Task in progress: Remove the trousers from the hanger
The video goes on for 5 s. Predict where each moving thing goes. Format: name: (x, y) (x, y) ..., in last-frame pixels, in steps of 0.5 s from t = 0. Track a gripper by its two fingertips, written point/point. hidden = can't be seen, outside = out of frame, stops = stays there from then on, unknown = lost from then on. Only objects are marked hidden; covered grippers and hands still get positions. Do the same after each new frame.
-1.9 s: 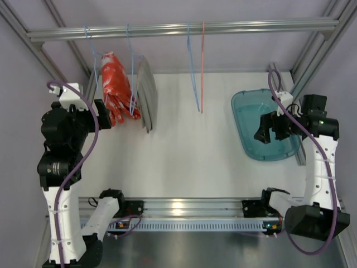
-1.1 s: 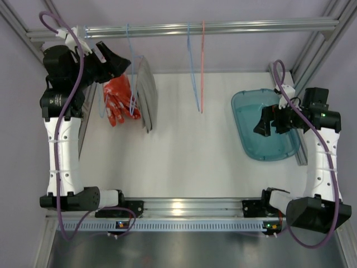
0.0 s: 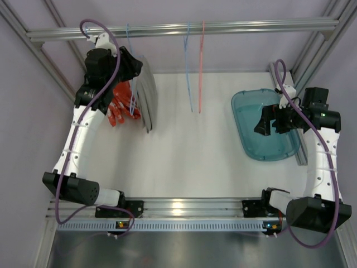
grey trousers: (147, 94) (147, 85) (150, 80) (143, 73) (142, 97) (147, 94) (148, 91) (147, 88) stops
blue wire hanger: (133, 73) (134, 72) (133, 70) (125, 67) (121, 92) (123, 90) (124, 87) (123, 84) stops
robot's left gripper: (133, 66)/(141, 63) (137, 61)/(140, 60) (137, 56)/(137, 56) (127, 53)/(128, 53) (124, 81)/(124, 81) (129, 85)/(130, 85) (128, 70)/(128, 70) stops
robot's right gripper: (254, 130)/(272, 126) (254, 131)/(272, 128) (254, 132)/(271, 129) (253, 132)/(270, 128) (238, 118)/(253, 106) (191, 112)/(204, 90) (141, 125)/(154, 105) (132, 112)/(147, 94) (148, 107)/(164, 91) (151, 105)/(160, 93) (149, 112)/(155, 102)

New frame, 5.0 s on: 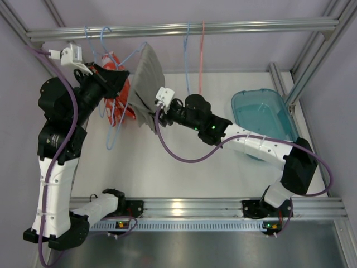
grey trousers: (147, 87) (149, 88) (148, 87) (154, 98) (170, 95) (172, 93) (152, 98) (155, 101) (167, 97) (216, 91) (301, 103)
blue wire hanger: (121, 85) (123, 85) (123, 85) (127, 93) (127, 105) (129, 110) (124, 95) (129, 92) (129, 108) (131, 121) (133, 124)
robot's left gripper: (126, 71)/(127, 71) (128, 71)/(128, 71) (129, 71)/(130, 71) (132, 81)/(132, 81) (133, 93)/(134, 93) (134, 99)/(135, 99) (128, 81)/(129, 81) (134, 80)/(134, 80) (136, 97)/(136, 97) (136, 113)/(137, 113) (138, 116)/(138, 116)
robot's right gripper: (149, 113)/(154, 103) (147, 113)/(154, 101) (148, 105)/(150, 101) (158, 83)/(158, 83) (172, 44)/(172, 44) (173, 46)/(173, 46) (168, 93)/(168, 93) (155, 103)/(155, 103) (171, 49)/(171, 49) (236, 5)/(236, 5) outside

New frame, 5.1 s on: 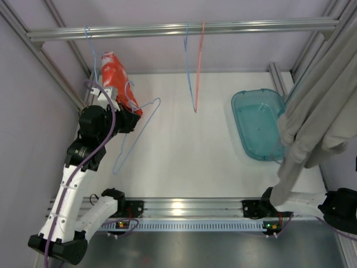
grey trousers: (325, 106) (305, 95) (261, 61) (294, 83) (289, 87) (281, 65) (275, 92) (264, 111) (259, 121) stops
blue wire hanger: (134, 125) (138, 123) (138, 121) (138, 121) (138, 121) (138, 121) (138, 120) (135, 113) (133, 94) (142, 72) (151, 65)
robot's left gripper: (138, 116)/(139, 116) (142, 114)/(142, 114) (142, 111)/(142, 111) (143, 111)/(143, 111) (142, 111)/(143, 111) (142, 111)/(143, 111) (143, 111)/(143, 111) (139, 104)/(139, 104) (136, 83)/(136, 83) (145, 63)/(146, 63) (157, 55)/(157, 55)
robot's right gripper: outside outside outside outside outside outside (310, 25)/(310, 25) (286, 67)/(286, 67) (264, 100)/(279, 100) (263, 92)/(286, 94) (271, 86)/(295, 90)

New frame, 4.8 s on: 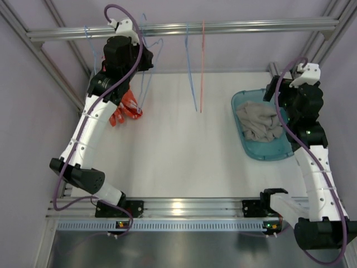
red and white trousers: (119, 91) (119, 91) (119, 91) (119, 91) (119, 91) (119, 91) (119, 91) (119, 91) (118, 93) (119, 82) (120, 86)
blue wire hanger: (147, 64) (160, 68) (167, 69) (165, 69) (164, 69) (168, 69) (162, 69) (167, 69) (166, 69) (163, 69) (167, 69)
blue wire hanger: (99, 74) (99, 74) (99, 74) (99, 74) (99, 74) (99, 74) (99, 74) (99, 74) (97, 73) (96, 64) (97, 74)
robot's left gripper: (150, 54)/(151, 54) (161, 56)/(162, 56) (145, 59)/(162, 60) (80, 80)/(100, 74) (76, 89)/(95, 83) (86, 67)/(103, 63) (89, 58)/(99, 56) (93, 61)/(99, 60) (96, 58)/(96, 58) (95, 48)/(95, 48) (96, 51)/(96, 51)
robot's right gripper: (269, 85)/(293, 89) (276, 87)/(300, 92) (275, 88)/(300, 92) (274, 85)/(299, 89) (270, 86)/(294, 88) stops

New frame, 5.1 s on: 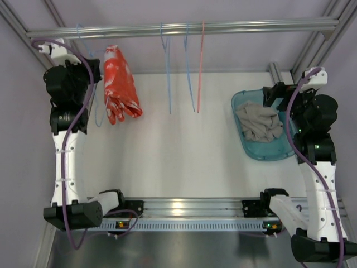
red and white trousers: (120, 87) (122, 110) (115, 118) (118, 109) (114, 113) (114, 112) (114, 112) (114, 111) (115, 109) (116, 107) (127, 106)
blue wire hanger: (98, 76) (97, 102) (94, 104) (93, 98) (93, 98) (93, 98) (93, 98) (93, 99) (95, 100) (97, 101) (103, 103)
robot's left gripper: (96, 59)/(96, 58) (93, 85)/(93, 84) (91, 88)/(91, 88) (86, 80)/(87, 80) (88, 81)/(88, 80) (88, 80)/(88, 80) (88, 80)/(88, 80) (87, 80)/(87, 80) (87, 80)/(88, 80) (90, 80)/(91, 80) (94, 91)/(94, 90)
robot's right gripper: (265, 87)/(289, 87) (241, 98)/(260, 83) (172, 119)/(185, 94) (128, 135)/(141, 111) (117, 125)/(131, 106) (116, 126)/(125, 112) (113, 122)/(121, 111) (110, 116)/(118, 106) (111, 114)/(117, 106) (117, 103)/(117, 103) (126, 93)/(126, 93)

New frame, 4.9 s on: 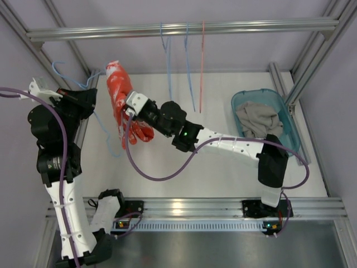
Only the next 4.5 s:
red and white trousers: (126, 106) (134, 108) (126, 100) (155, 87) (243, 84) (295, 120) (278, 141) (270, 123) (265, 123) (264, 123)
blue wire hanger: (102, 103) (107, 108) (108, 121) (110, 126) (114, 125) (114, 121) (112, 121) (112, 113) (112, 92) (121, 67)
robot's left gripper: (94, 90)/(94, 89) (98, 100)/(98, 99) (102, 113)/(103, 113) (103, 117)/(104, 117) (108, 115)/(108, 115) (107, 111)/(107, 111) (106, 110)/(106, 110) (107, 107)/(108, 107) (107, 83)/(108, 83) (123, 54)/(124, 54)
robot's right gripper: (125, 96)/(125, 96) (131, 89)/(131, 89) (128, 75)/(129, 75) (157, 56)/(157, 56) (263, 42)/(263, 42) (320, 92)/(321, 92) (304, 108)/(304, 108) (265, 93)/(273, 93) (258, 85)/(280, 88) (263, 81)/(288, 81)

